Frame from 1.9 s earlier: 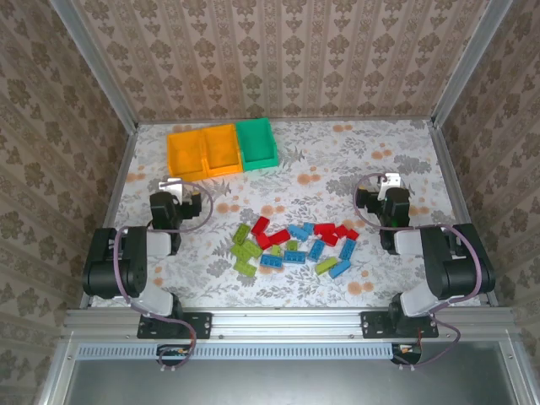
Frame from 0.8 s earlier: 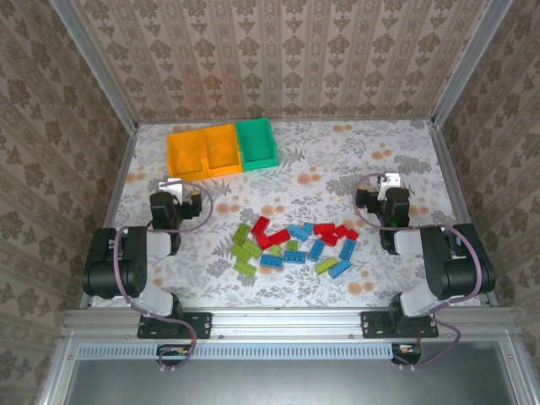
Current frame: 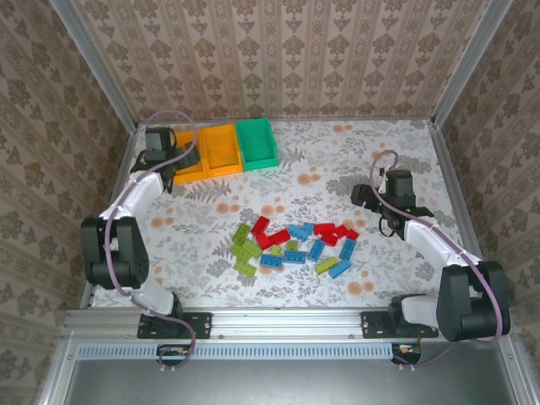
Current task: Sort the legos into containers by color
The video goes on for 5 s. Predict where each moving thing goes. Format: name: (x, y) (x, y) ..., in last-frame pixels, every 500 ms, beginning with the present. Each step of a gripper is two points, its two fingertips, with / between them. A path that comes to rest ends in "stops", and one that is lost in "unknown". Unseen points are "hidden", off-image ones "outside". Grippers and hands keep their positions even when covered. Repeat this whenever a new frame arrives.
orange end bin: (186, 155) (186, 155) (188, 156) (218, 156) (229, 161) (241, 166) (241, 170) (241, 170) (241, 171) (241, 172) (243, 175)
orange bin: (221, 149) (221, 149) (224, 149) (254, 151) (266, 157) (278, 164) (278, 168) (278, 168) (278, 169) (278, 169) (280, 172)
green bin: (256, 143) (256, 143) (259, 142) (289, 146) (302, 154) (316, 161) (316, 165) (316, 166) stops
robot's left gripper: (162, 160)/(190, 152) (191, 163)/(215, 156) (206, 166)/(216, 163) (234, 167)/(240, 167) (251, 173)/(256, 172) (257, 181)/(263, 181) (257, 184)/(264, 184) (256, 186)/(264, 185) (256, 187)/(264, 187) (257, 189)/(265, 188) (260, 193)/(268, 193)
robot's right gripper: (357, 192)/(380, 197) (350, 209)/(373, 216) (337, 223)/(361, 228) (322, 221)/(346, 223) (314, 226)/(339, 226) (312, 226)/(336, 225) (313, 228)/(336, 226) (316, 229)/(340, 226) (315, 233)/(338, 229) (316, 232)/(334, 229) (314, 205)/(332, 203)

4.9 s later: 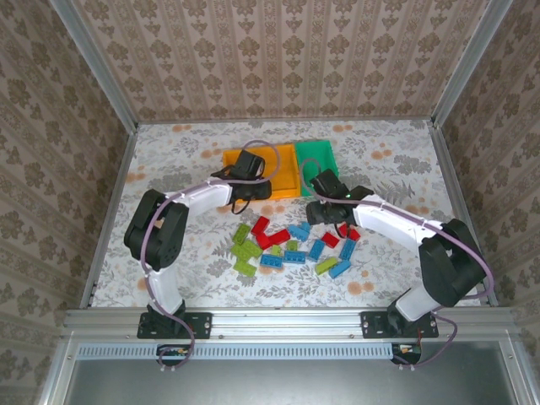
orange end bin: (241, 174) (248, 180) (249, 182) (250, 184) stops
orange bin: (279, 171) (285, 176) (287, 178) stops
green bin: (317, 168) (322, 172) (324, 174) stops
small red brick: (353, 235) (353, 235) (353, 235) (353, 235) (353, 235) hidden hidden hidden hidden hidden (321, 192)
robot's left gripper: (259, 192)/(267, 191) (266, 197)/(274, 197) (269, 200)/(277, 200) (269, 201)/(282, 203) (262, 199)/(287, 205) (263, 197)/(288, 203) (263, 197)/(288, 203) (263, 197)/(288, 203) (263, 198)/(288, 204) stops
robot's right gripper: (314, 215)/(332, 212) (318, 185)/(335, 185) (325, 183)/(343, 184) (321, 186)/(347, 186) (334, 220)/(358, 216) (346, 234)/(362, 232) (348, 239)/(361, 237) (350, 235)/(358, 234) (338, 199)/(344, 200) (321, 182)/(338, 185) (334, 204)/(354, 211)

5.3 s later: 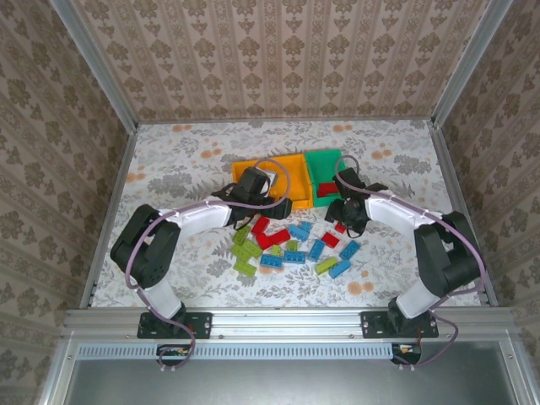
small red brick: (341, 226) (339, 225) hidden hidden hidden (326, 174) stops
long red brick: (261, 225) (261, 225) (261, 225) (261, 225) hidden hidden hidden (315, 164) (323, 173) (326, 178) (328, 180)
robot's left gripper: (261, 200)/(286, 206) (261, 200)/(286, 206) (260, 200)/(285, 207) (245, 211)/(272, 218) (250, 222)/(272, 229) (256, 223)/(270, 227) (262, 220)/(270, 222) (301, 168)/(308, 170) (321, 174)/(328, 175) (317, 166)/(332, 164) (307, 170)/(328, 168)
robot's right gripper: (333, 219)/(351, 226) (334, 224)/(342, 227) (326, 179)/(334, 182) (320, 177)/(338, 181) (321, 175)/(341, 180) (336, 174)/(357, 180) (342, 190)/(363, 195) (339, 214)/(359, 220) (340, 223)/(361, 228) (329, 232)/(348, 232) (326, 242)/(342, 233)

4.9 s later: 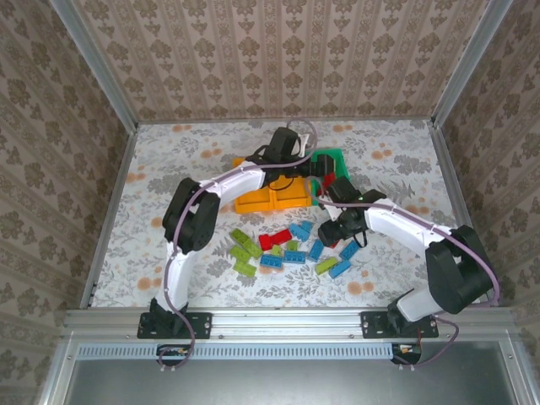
red brick: (330, 240) hidden hidden hidden hidden hidden hidden hidden (317, 175) stops
long lime brick: (240, 237) (240, 237) (240, 237) (240, 237) (240, 237) (240, 237) (240, 237) (240, 237) (240, 236) (242, 230) (242, 218)
robot's left gripper: (311, 169)/(332, 167) (291, 169)/(312, 165) (281, 169)/(302, 165) (274, 175)/(295, 170) (256, 183)/(279, 179) (231, 212)/(257, 208) (221, 233)/(248, 226) (229, 242)/(253, 230) (234, 243)/(252, 233) (240, 237)/(248, 232) (241, 219)/(248, 215)
robot's right gripper: (326, 239)/(343, 230) (325, 248)/(337, 238) (328, 249)/(338, 240) (325, 239)/(332, 234) (327, 206)/(335, 203) (325, 183)/(334, 182) (326, 177)/(338, 178) (322, 176)/(343, 179) (326, 179)/(349, 182) (321, 191)/(345, 189) (319, 215)/(343, 208)

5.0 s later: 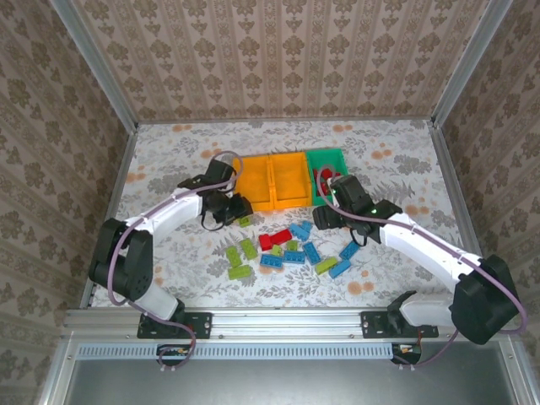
long lime brick: (242, 218) (249, 186) (250, 180) (258, 184) (257, 184) (257, 184) (257, 184) (257, 184) (257, 184) (257, 184) hidden
long lime brick: (326, 265) (326, 265) hidden hidden hidden hidden hidden hidden (256, 185) hidden hidden
robot's left gripper: (241, 219)/(248, 215) (247, 186)/(255, 184) (247, 181)/(256, 178) (247, 176)/(261, 172) (244, 177)/(263, 172) (237, 180)/(257, 174) (214, 200)/(235, 192) (208, 209)/(230, 201) (232, 221)/(256, 216) (250, 237)/(271, 236) (257, 245)/(274, 244)
robot's right gripper: (319, 215)/(343, 209) (310, 252)/(332, 243) (314, 267)/(339, 257) (315, 270)/(339, 259) (316, 267)/(333, 259) (296, 236)/(313, 230) (250, 193)/(266, 193) (248, 176)/(264, 178) (244, 176)/(265, 178) (263, 171)/(287, 173) (322, 173)/(349, 181)

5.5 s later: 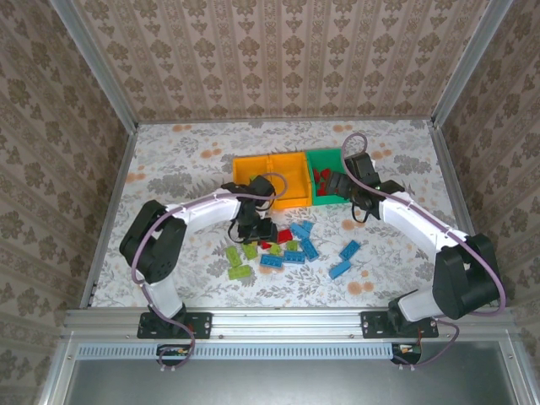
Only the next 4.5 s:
red brick: (265, 241) (258, 236) (255, 234) (256, 233) (256, 232) hidden (323, 165) hidden (324, 165) (323, 165)
long blue brick: (349, 250) (349, 250) (349, 250) (349, 250) (349, 250) (349, 250) (349, 250) (349, 250) (349, 250) (338, 226)
robot's left gripper: (259, 244)/(271, 243) (252, 238)/(263, 237) (245, 238)/(260, 237) (251, 232)/(264, 231) (251, 234)/(261, 235) (270, 200)/(278, 201) (319, 164)/(325, 164) (320, 164)/(332, 165) (307, 170)/(330, 175) (275, 174)/(300, 179)
robot's right gripper: (333, 183)/(361, 191) (333, 183)/(361, 191) (335, 183)/(362, 192) (335, 187)/(363, 195) (335, 187)/(363, 196) (341, 191)/(370, 200) (355, 217)/(382, 229) (349, 239)/(371, 253) (342, 242)/(362, 255) (339, 236)/(347, 241)

